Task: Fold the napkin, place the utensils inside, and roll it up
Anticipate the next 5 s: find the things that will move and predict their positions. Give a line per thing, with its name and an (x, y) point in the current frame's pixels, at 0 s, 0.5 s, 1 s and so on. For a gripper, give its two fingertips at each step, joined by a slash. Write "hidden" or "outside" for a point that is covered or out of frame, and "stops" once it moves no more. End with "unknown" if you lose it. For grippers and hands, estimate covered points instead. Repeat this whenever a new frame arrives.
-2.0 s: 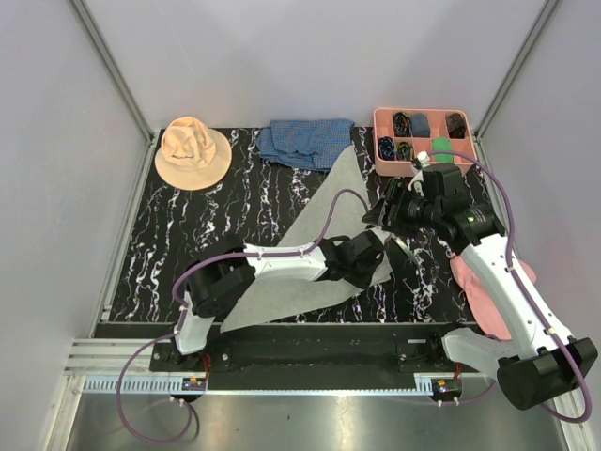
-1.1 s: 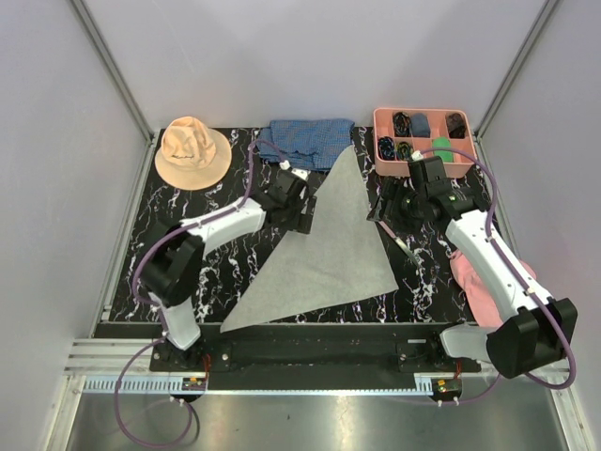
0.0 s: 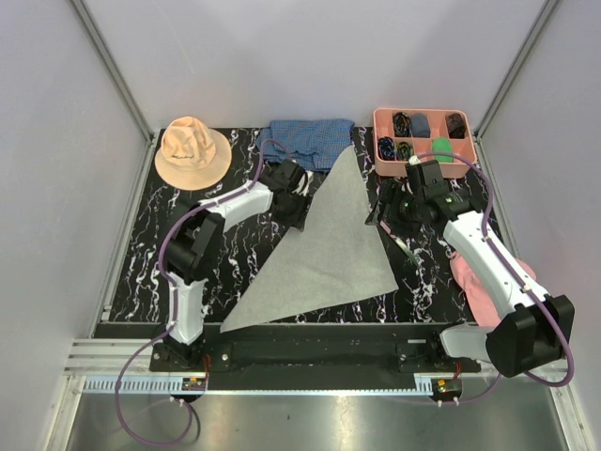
grey cloth napkin: (322, 255) (322, 255) (322, 255) (308, 250) stops
knife with pink handle: (398, 241) (398, 241) (398, 241) (398, 241) (398, 241) (398, 241) (398, 241) (397, 241) (393, 241) (367, 207) (304, 217)
robot's left gripper: (288, 225)/(302, 229) (288, 230)/(298, 233) (287, 240)/(287, 240) (274, 228)/(274, 228) (253, 224)/(280, 225) (234, 191)/(264, 194) (225, 195)/(256, 198) (225, 195)/(256, 198) (225, 194)/(256, 197) (219, 189)/(250, 190) (208, 184)/(240, 182)
robot's right gripper: (367, 222)/(390, 230) (367, 221)/(389, 230) (366, 220)/(388, 229) (366, 229)/(388, 238) (366, 225)/(390, 233) (374, 218)/(396, 217) (383, 221)/(398, 217) (378, 223)/(389, 220) (383, 225)/(383, 225) (374, 177)/(374, 177) (303, 204)/(303, 204)

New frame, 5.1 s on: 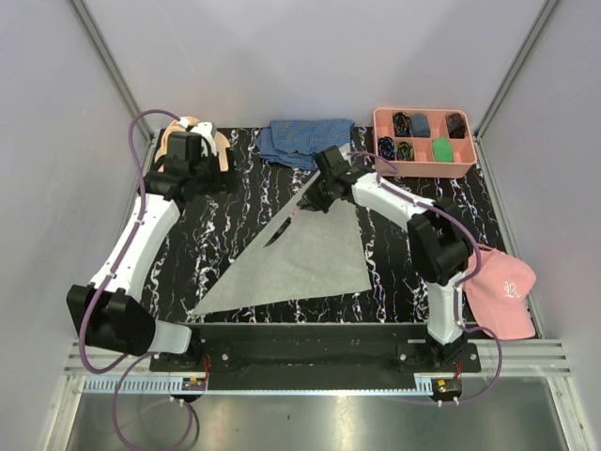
knife with pink handle: (285, 225) (278, 230) (279, 233) (283, 236) stops
robot's right gripper: (301, 206)/(301, 206) (292, 214)/(292, 214) (296, 220)/(296, 220) (291, 218)/(300, 225) (288, 201)/(305, 209) (347, 143)/(364, 150) (351, 145)/(367, 150) (346, 147)/(359, 152) (342, 147)/(353, 151) (340, 140)/(348, 144) (341, 140)/(347, 144)

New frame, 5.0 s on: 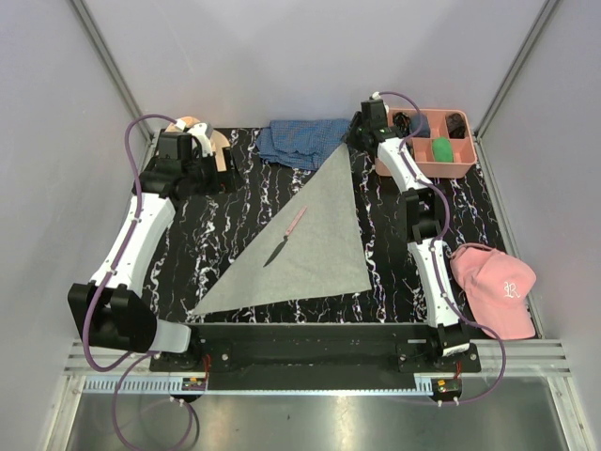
grey cloth napkin: (303, 249) (303, 249) (303, 249) (303, 251) (302, 255) (301, 257) stops
robot's left gripper: (214, 186)/(243, 182) (214, 186)/(243, 182) (214, 186)/(243, 182) (215, 186)/(244, 182) (215, 186)/(244, 182) (215, 186)/(244, 182) (215, 186)/(244, 182) (215, 186)/(244, 182) (210, 229)/(239, 224) (205, 278)/(234, 266) (204, 299)/(229, 290)
robot's right gripper: (341, 140)/(347, 144) (344, 145)/(344, 145) (346, 154)/(346, 154) (333, 164)/(333, 164) (303, 216)/(303, 216) (286, 230)/(286, 230) (279, 236)/(279, 236) (274, 243)/(278, 244) (274, 219)/(292, 220) (322, 211)/(340, 214) (327, 206)/(345, 209)

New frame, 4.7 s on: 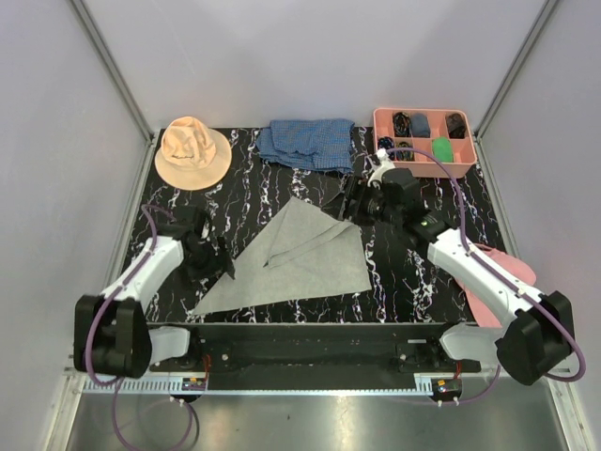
grey cloth napkin: (299, 260) (299, 260) (299, 260) (299, 260) (299, 260) (299, 260) (299, 260) (300, 258) (302, 257) (305, 255) (310, 253)
robot's left gripper: (203, 289)/(232, 277) (205, 300)/(227, 293) (189, 299)/(214, 286) (189, 307)/(203, 295) (194, 313)/(204, 303) (197, 312)/(203, 305) (200, 307)/(201, 306) (201, 296)/(201, 296) (222, 259)/(222, 259) (265, 238)/(265, 238) (291, 214)/(291, 214)
robot's right gripper: (323, 208)/(341, 212) (329, 205)/(347, 208) (330, 206)/(347, 210) (333, 203)/(349, 207) (335, 201)/(351, 205) (338, 198)/(354, 202) (340, 195)/(354, 199) (341, 192)/(355, 197) (341, 198)/(356, 203) (342, 203)/(356, 209) (342, 204)/(356, 210)

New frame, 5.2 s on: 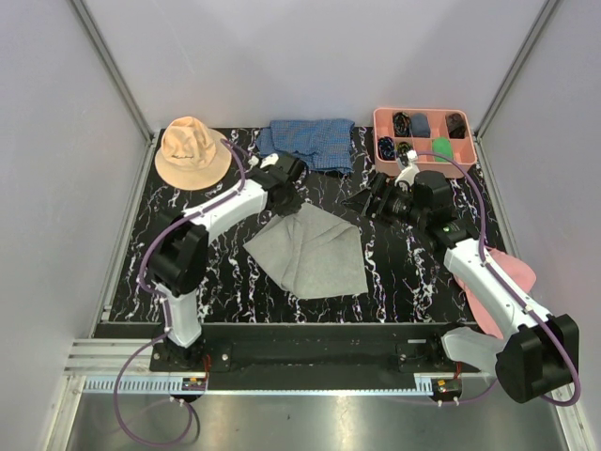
grey cloth napkin: (311, 253) (312, 252) (311, 251) (311, 251) (311, 251) (312, 251) (318, 252) (327, 258) stops
robot's left gripper: (295, 210)/(295, 210) (296, 208)/(297, 208) (285, 197)/(311, 183) (252, 219)/(279, 208) (246, 231)/(272, 222) (251, 243)/(273, 236) (265, 253)/(266, 253) (289, 282)/(291, 281) (267, 269)/(290, 252) (212, 223)/(233, 204) (213, 226)/(236, 211)
robot's right gripper: (342, 203)/(357, 210) (342, 204)/(357, 211) (344, 208)/(360, 215) (351, 241)/(369, 250) (357, 263)/(374, 272) (358, 267)/(374, 275) (355, 257)/(372, 265) (354, 253)/(371, 261) (346, 248)/(364, 254) (295, 250)/(314, 251) (286, 258)/(303, 256)

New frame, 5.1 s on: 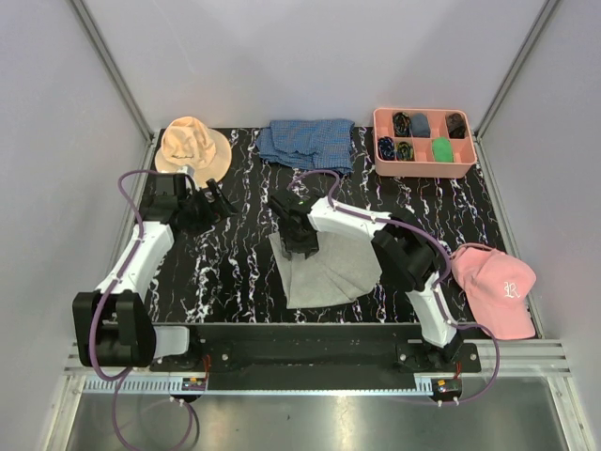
robot's left gripper: (213, 226)/(236, 212) (212, 226)/(234, 211) (214, 226)/(235, 211) (216, 227)/(238, 212) (218, 227)/(238, 212) (217, 227)/(238, 212) (217, 226)/(237, 211) (233, 233)/(254, 220) (253, 242)/(273, 231) (269, 245)/(289, 235) (279, 238)/(296, 227)
robot's right gripper: (290, 258)/(306, 256) (290, 263)/(307, 259) (281, 267)/(304, 262) (274, 268)/(292, 263) (275, 272)/(286, 269) (281, 271)/(281, 271) (275, 271)/(275, 271) (280, 263)/(280, 263) (293, 264)/(293, 264) (297, 266)/(297, 266) (299, 266)/(299, 266)

